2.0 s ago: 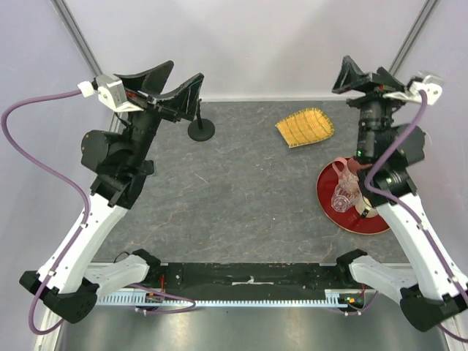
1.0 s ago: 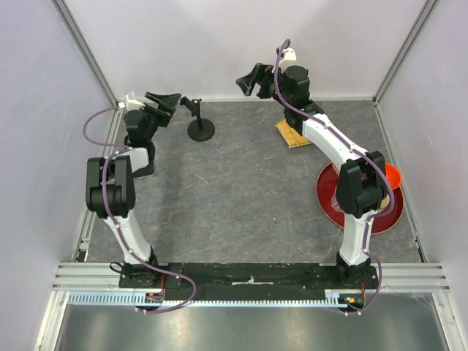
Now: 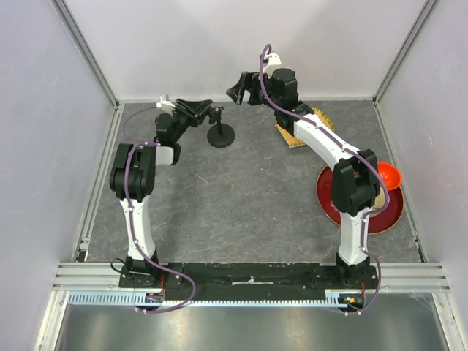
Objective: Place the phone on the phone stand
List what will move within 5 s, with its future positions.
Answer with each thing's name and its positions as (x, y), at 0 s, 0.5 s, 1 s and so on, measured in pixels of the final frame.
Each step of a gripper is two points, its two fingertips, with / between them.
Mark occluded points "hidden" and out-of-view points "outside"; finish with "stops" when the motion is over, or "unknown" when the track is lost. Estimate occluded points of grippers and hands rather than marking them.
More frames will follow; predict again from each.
black phone stand: (219, 129) (246, 146) (244, 149) (244, 149) (244, 149) (244, 149) (244, 149) (241, 147) (234, 143) stops
robot's left gripper: (212, 106)/(212, 102) (242, 120)/(243, 116) (238, 129)/(242, 123) (224, 101)/(233, 102) (229, 121)/(234, 120) (232, 128)/(235, 126) (237, 128)/(238, 126) (232, 128)/(233, 125) (219, 126)/(221, 122) (225, 125)/(225, 121) (224, 134)/(225, 124)
robot's right gripper: (229, 91)/(248, 89) (246, 117)/(264, 108) (252, 127)/(267, 115) (245, 140)/(258, 125) (248, 134)/(263, 119) (248, 129)/(263, 115) (248, 129)/(264, 115) (242, 127)/(259, 115) (232, 114)/(250, 109) stops

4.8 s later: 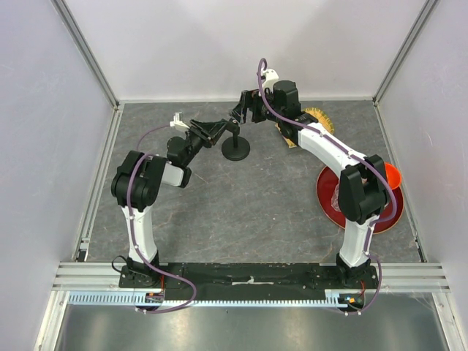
black smartphone: hidden (136, 170) (136, 170) (136, 170) (136, 171) (135, 172) (128, 183) (126, 186) stops
robot's left gripper: (226, 126)/(227, 121) (208, 130)/(213, 120) (152, 149)/(166, 131) (125, 141)/(129, 130) (144, 152)/(146, 141) (146, 159)/(149, 150) (143, 184)/(149, 170) (119, 177)/(139, 165) (118, 198)/(135, 183) stops
robot's right gripper: (231, 113)/(249, 108) (234, 111)/(253, 106) (255, 106)/(276, 101) (273, 108)/(295, 102) (277, 108)/(299, 102) (277, 108)/(300, 103) (278, 109)/(300, 104) (276, 110)/(297, 104) (275, 114)/(296, 107) (276, 115)/(297, 108) (279, 116)/(300, 109)

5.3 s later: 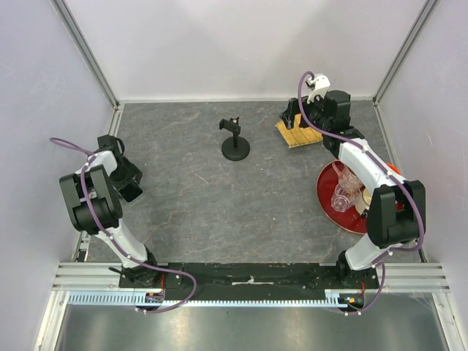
black smartphone: (126, 186) (128, 186) (134, 187) (149, 189) (149, 189) (149, 189) (149, 189) (151, 190) (154, 190) (155, 191) (158, 188)
robot's left gripper: (121, 198)/(137, 184) (123, 196)/(137, 184) (129, 195)/(142, 182) (137, 165)/(137, 165) (140, 178)/(160, 169) (139, 188)/(160, 183) (140, 188)/(160, 182) (142, 189)/(163, 185) (148, 190)/(165, 187) (148, 192)/(166, 188) (152, 192)/(167, 188)

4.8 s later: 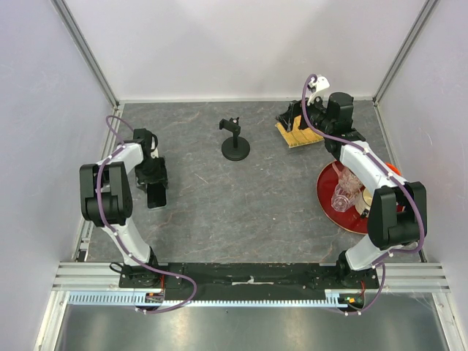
black smartphone: (156, 191) (162, 176) (169, 155) (173, 138) (174, 135) (180, 137) (191, 137) (214, 135) (218, 130) stops
robot's left gripper: (151, 191)/(166, 188) (150, 185)/(166, 180) (155, 156)/(171, 152) (166, 136)/(182, 135) (168, 133)/(183, 133) (175, 134)/(190, 135) (179, 136)/(193, 137) (186, 129)/(198, 135) (213, 139)/(215, 144) (217, 142)/(216, 144) (208, 141)/(208, 141)
robot's right gripper: (278, 117)/(296, 108) (278, 117)/(297, 108) (270, 116)/(289, 107) (225, 109)/(243, 98) (183, 131)/(197, 122) (184, 122)/(196, 117) (182, 126)/(184, 125) (222, 119)/(223, 119) (242, 108)/(243, 108) (227, 118)/(227, 118) (212, 107)/(221, 101)

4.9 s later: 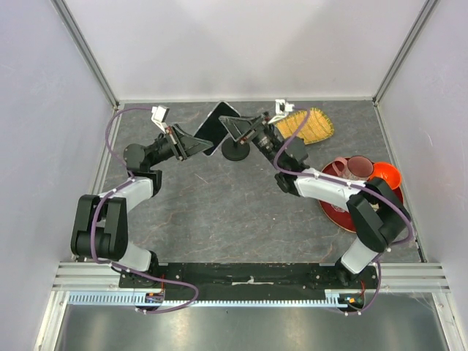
black smartphone: (216, 129) (220, 128) (232, 154) (238, 167) (237, 169) (231, 148) (229, 120) (221, 114) (215, 116) (209, 120) (210, 126)
robot's left gripper: (212, 142)/(212, 142) (209, 138)/(209, 138) (223, 164)/(223, 164) (227, 174)/(228, 175) (227, 174)/(227, 175) (180, 132)/(191, 139) (195, 133)/(201, 139) (206, 135)/(209, 142) (211, 141)/(211, 144) (212, 143)/(212, 145) (212, 147)/(212, 147)
robot's right gripper: (221, 116)/(226, 115) (230, 124)/(238, 109) (248, 148)/(255, 127) (241, 170)/(241, 152) (236, 167)/(235, 165) (228, 151)/(228, 150) (233, 110)/(233, 110) (224, 111)/(224, 111) (219, 114)/(219, 114) (209, 121)/(210, 121) (207, 103)/(211, 99)

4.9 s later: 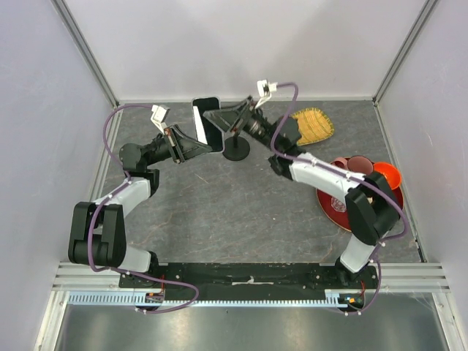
black smartphone: (208, 125) (218, 131) (227, 136) (232, 141) (233, 142) (232, 143) (230, 140) (230, 137) (258, 112) (258, 112) (253, 116)
robot's left gripper: (212, 147)/(212, 147) (218, 154)/(218, 154) (225, 159)/(225, 159) (227, 161)/(227, 161) (227, 162)/(227, 162) (226, 162)/(226, 162) (226, 161)/(226, 161) (222, 153)/(224, 159) (207, 133)/(214, 135) (209, 135)/(217, 139) (215, 121)/(221, 126)
robot's right gripper: (205, 112)/(210, 109) (224, 112)/(228, 103) (229, 123)/(230, 117) (232, 125)/(232, 121) (234, 127)/(234, 124) (234, 131)/(232, 127) (232, 127)/(230, 125) (231, 123)/(231, 122) (267, 98)/(268, 98) (266, 100)/(268, 99) (261, 102)/(262, 101)

